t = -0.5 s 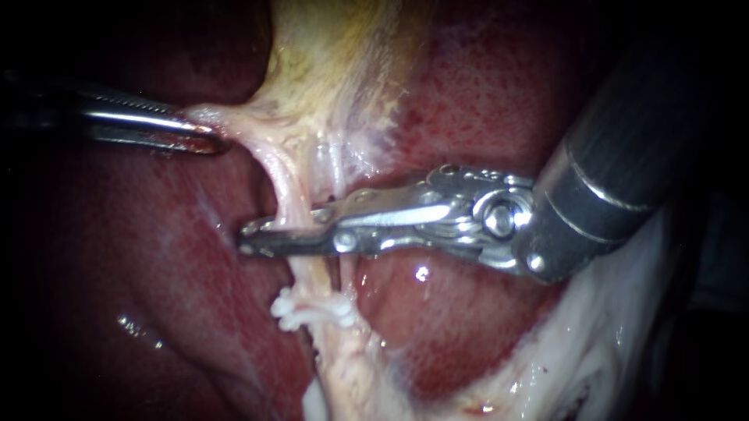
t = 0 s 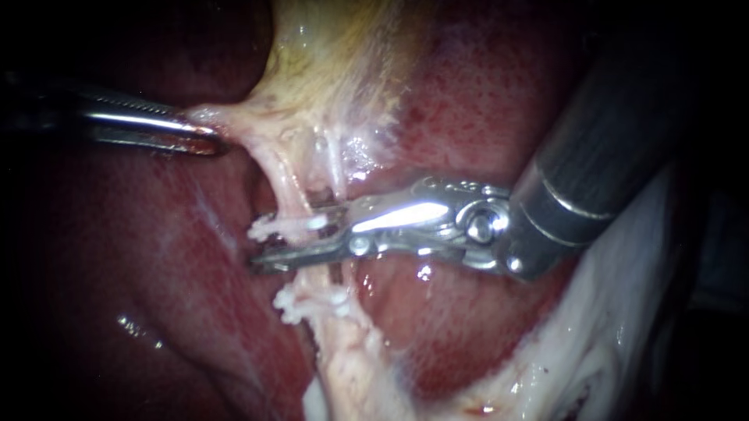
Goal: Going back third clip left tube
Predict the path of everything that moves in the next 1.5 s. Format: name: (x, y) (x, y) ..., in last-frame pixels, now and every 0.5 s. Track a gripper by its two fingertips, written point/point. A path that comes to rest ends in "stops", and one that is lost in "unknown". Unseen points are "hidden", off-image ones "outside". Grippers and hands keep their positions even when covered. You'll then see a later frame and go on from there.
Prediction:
white surgical clip: (287, 226) (286, 226) (286, 226) (311, 227)
gallbladder with pale tubes: (325, 124) (324, 124) (324, 124) (339, 132)
left gripper: (227, 126)/(224, 147) (224, 127)/(220, 149) (224, 127)/(220, 149) (254, 151)/(250, 171)
right gripper: (260, 229)/(252, 265) (344, 223)/(337, 288) (444, 222)/(446, 299) (468, 204)/(469, 281)

